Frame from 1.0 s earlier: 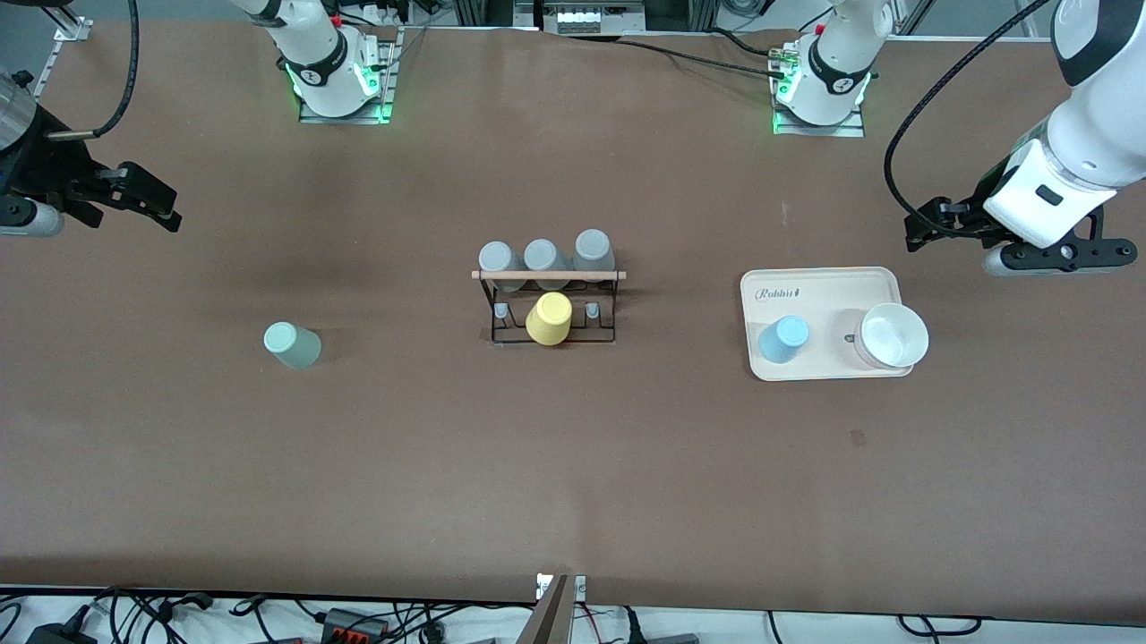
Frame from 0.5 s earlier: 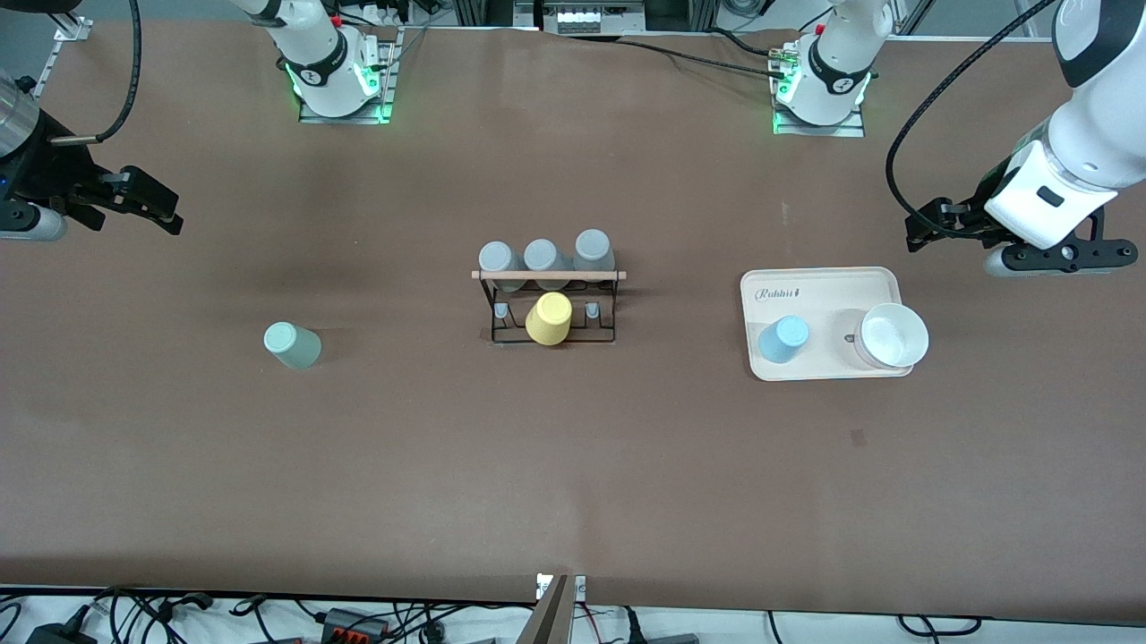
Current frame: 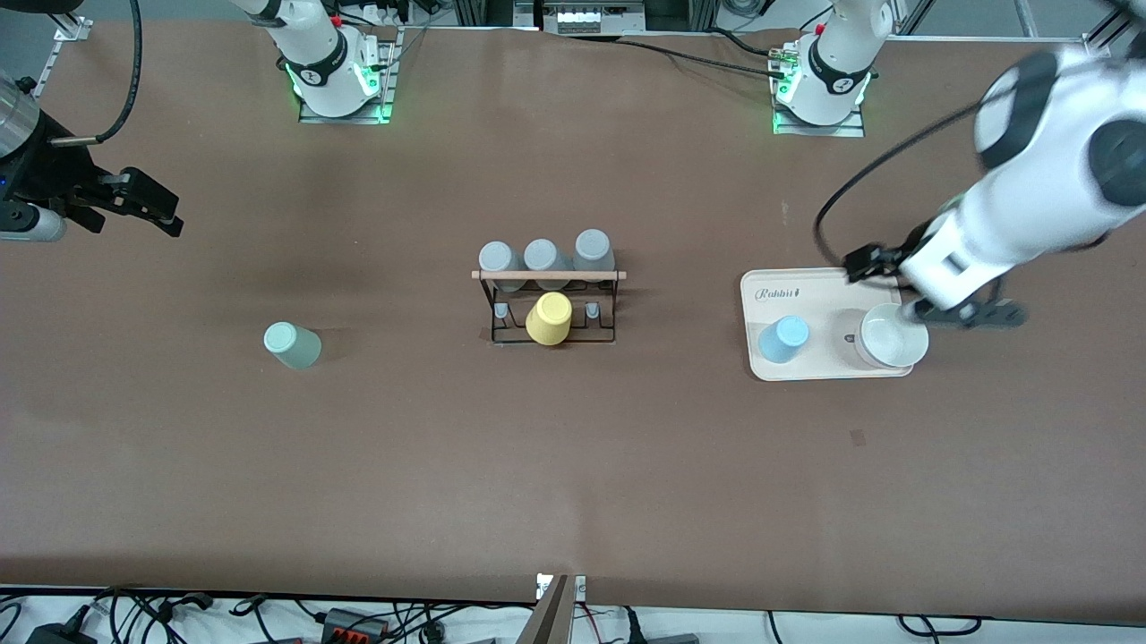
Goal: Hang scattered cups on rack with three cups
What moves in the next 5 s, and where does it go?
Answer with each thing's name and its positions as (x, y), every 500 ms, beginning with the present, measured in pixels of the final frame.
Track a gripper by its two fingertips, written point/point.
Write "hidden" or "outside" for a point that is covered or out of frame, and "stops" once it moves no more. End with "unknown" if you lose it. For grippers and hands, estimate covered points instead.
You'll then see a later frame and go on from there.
light blue cup: (782, 338) (782, 338) (782, 338) (781, 340) (778, 341) (776, 342) (726, 332) (667, 321) (609, 309) (597, 310) (594, 312)
robot's left gripper: (849, 278)/(910, 281) (786, 324)/(837, 328) (770, 327)/(819, 333) (764, 325)/(811, 333) (773, 332)/(807, 339) (770, 333)/(803, 340) (737, 320)/(773, 324) (656, 317)/(688, 302) (600, 313)/(630, 296) stops
robot's right gripper: (103, 226)/(175, 230) (99, 227)/(171, 231) (94, 226)/(165, 232) (94, 224)/(167, 228) (83, 220)/(159, 224) (82, 217)/(158, 221) (87, 216)/(162, 220) (148, 264)/(213, 268) (202, 330)/(259, 333) (245, 345)/(295, 347) (255, 341)/(304, 343)

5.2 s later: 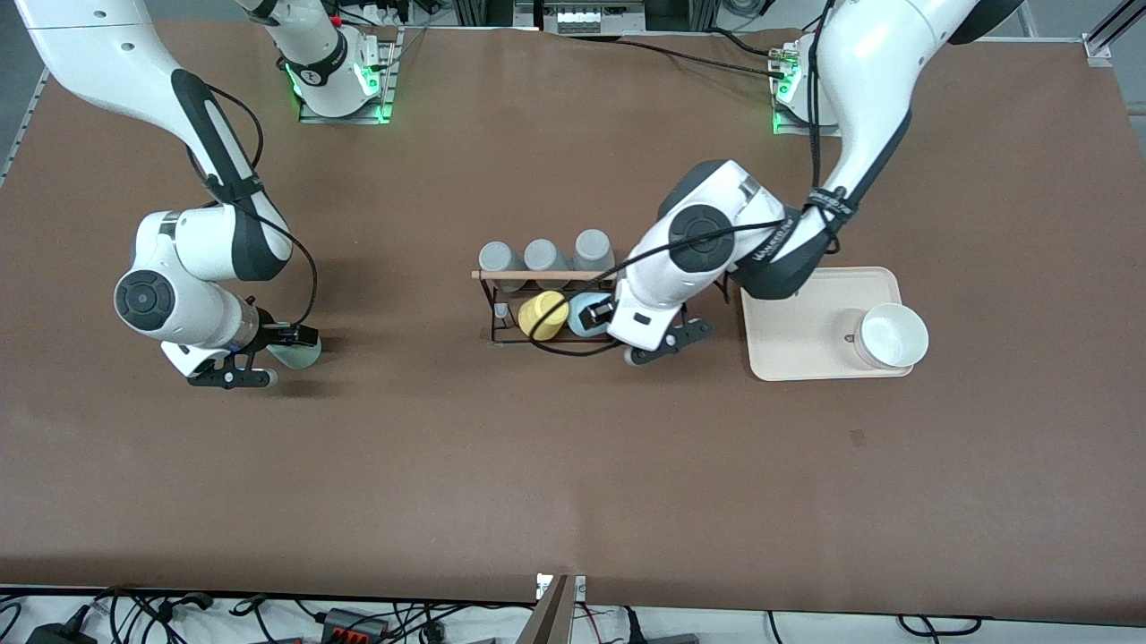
mint green cup: (292, 345) (293, 348) (313, 353) (367, 346) (435, 331) (496, 319) (500, 323) stops
robot's left gripper: (594, 320)/(634, 303) (742, 337)/(798, 318) (867, 287)/(934, 277) (895, 273)/(963, 273) (888, 259)/(958, 260) (902, 263)/(973, 263) (898, 265)/(968, 263) (910, 259)/(981, 259) (943, 266)/(1014, 264) (929, 255)/(1000, 252) (931, 255)/(1002, 252)
robot's right gripper: (259, 339)/(307, 341) (269, 341)/(302, 342) (276, 352)/(313, 352) (360, 339)/(398, 342) (442, 312)/(480, 320) (469, 300)/(506, 309) (476, 311)/(511, 319) (480, 316)/(514, 325) (461, 324)/(513, 333) (311, 350)/(369, 368) (149, 327)/(216, 340)

